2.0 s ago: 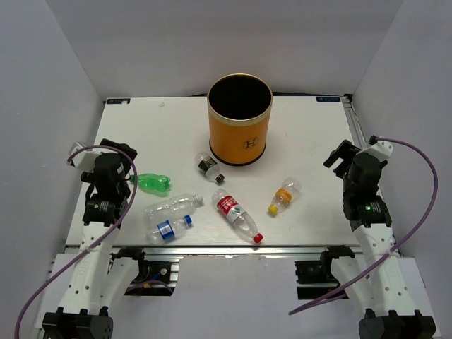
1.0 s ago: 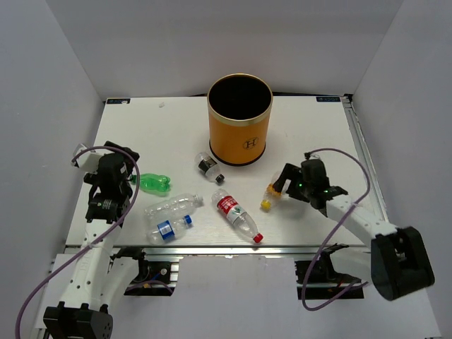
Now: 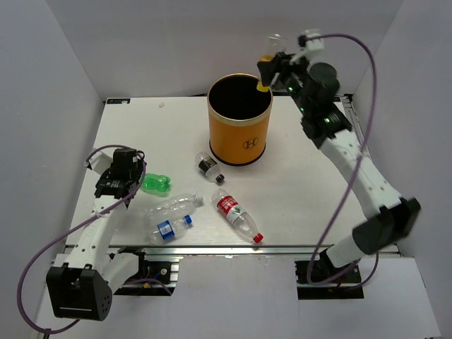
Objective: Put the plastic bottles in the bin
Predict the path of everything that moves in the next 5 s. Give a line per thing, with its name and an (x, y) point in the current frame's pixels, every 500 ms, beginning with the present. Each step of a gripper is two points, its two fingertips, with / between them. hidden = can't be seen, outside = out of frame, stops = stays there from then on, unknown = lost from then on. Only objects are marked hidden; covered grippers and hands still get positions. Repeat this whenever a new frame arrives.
small bottle with orange label and yellow cap: (270, 61) (232, 113) (230, 114) (230, 114) (230, 114) (230, 114) (230, 114) (230, 114) (230, 114) hidden (230, 114)
green plastic bottle: (151, 183) (151, 183) (151, 183) (150, 186) (171, 115) (225, 68) (248, 109) (250, 113) (250, 113) hidden (250, 113)
clear bottle with red label and red cap: (237, 215) (237, 215) (237, 215) (237, 215) (237, 215) (237, 215) (237, 215) (237, 215) (237, 209) (238, 125) (243, 99)
robot's left gripper: (123, 185)/(135, 164) (121, 182)/(132, 160) (128, 184)/(140, 163) (144, 191)/(153, 177) (153, 131)/(163, 120) (223, 64)/(237, 62) (217, 74)/(240, 73) (152, 148)/(174, 137) (149, 183)/(168, 166) (148, 188)/(166, 171) (154, 198)/(171, 182)
robot's right gripper: (259, 63)/(274, 61) (234, 89)/(256, 81) (293, 144)/(318, 145) (312, 156)/(337, 161) (314, 156)/(339, 162) (298, 161)/(322, 160) (258, 190)/(273, 178) (220, 207)/(232, 192) (224, 215)/(232, 206) (223, 128)/(235, 119) (240, 55)/(259, 50)

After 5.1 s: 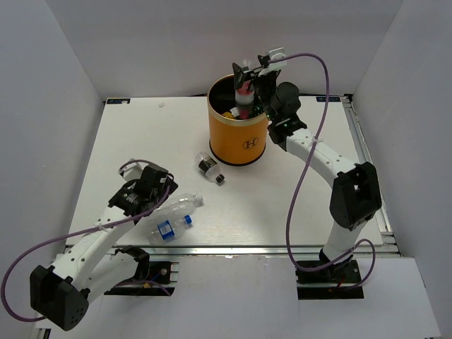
clear bottle with red label and red cap: (244, 93) (243, 97) (237, 93) stops
clear unlabelled bottle: (173, 208) (173, 206) (173, 201) (172, 196) (174, 198) (184, 146) (212, 85) (242, 110) (239, 113) stops
clear bottle with blue label and blue cap: (169, 229) (173, 232) (179, 241) (181, 248) (181, 248) (181, 248) (181, 248) (181, 248) (180, 249) (181, 248) (195, 238)
robot's left gripper: (154, 202)/(172, 185) (161, 222)/(177, 203) (162, 225)/(175, 205) (160, 211)/(171, 190) (163, 204)/(173, 184) (170, 133)/(176, 123) (217, 65)/(227, 60) (215, 75)/(238, 69) (143, 130)/(163, 116) (138, 158)/(157, 142) (136, 159)/(154, 143)
robot's right gripper: (234, 62)/(258, 55) (250, 73)/(276, 64) (253, 105)/(277, 92) (253, 121)/(276, 108) (261, 145)/(284, 135) (297, 154)/(322, 153) (282, 165)/(306, 158) (261, 183)/(278, 167) (214, 222)/(216, 198) (179, 263)/(171, 241) (188, 251)/(185, 237)

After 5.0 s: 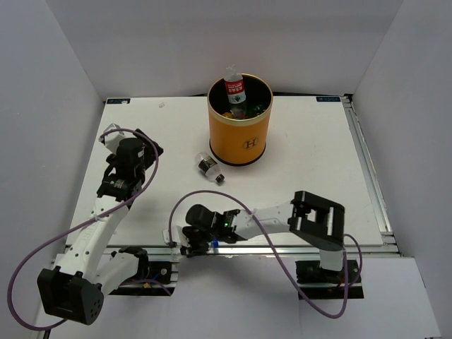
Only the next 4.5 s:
clear bottle with blue label and blue cap: (194, 244) (218, 149) (236, 93) (238, 107) stops
small bottle with black label and black cap: (209, 167) (209, 167) (209, 167) (209, 167) (209, 167) (206, 144) (214, 69) (250, 87) (244, 90) (244, 90)
robot's left gripper: (136, 159)/(155, 143) (139, 164)/(157, 148) (151, 164)/(169, 151) (173, 169)/(189, 156) (201, 170)/(215, 159) (203, 144)/(204, 143) (204, 73)/(205, 73) (230, 86)/(250, 85) (165, 122)/(189, 116) (154, 159)/(176, 149)
robot's right gripper: (186, 254)/(184, 245) (221, 132)/(234, 117) (224, 89)/(246, 74) (251, 106)/(276, 92) (310, 153)/(336, 155) (320, 157)/(345, 162) (320, 158)/(345, 163) (319, 159)/(345, 163) (312, 160)/(338, 164) (304, 162)/(329, 164)

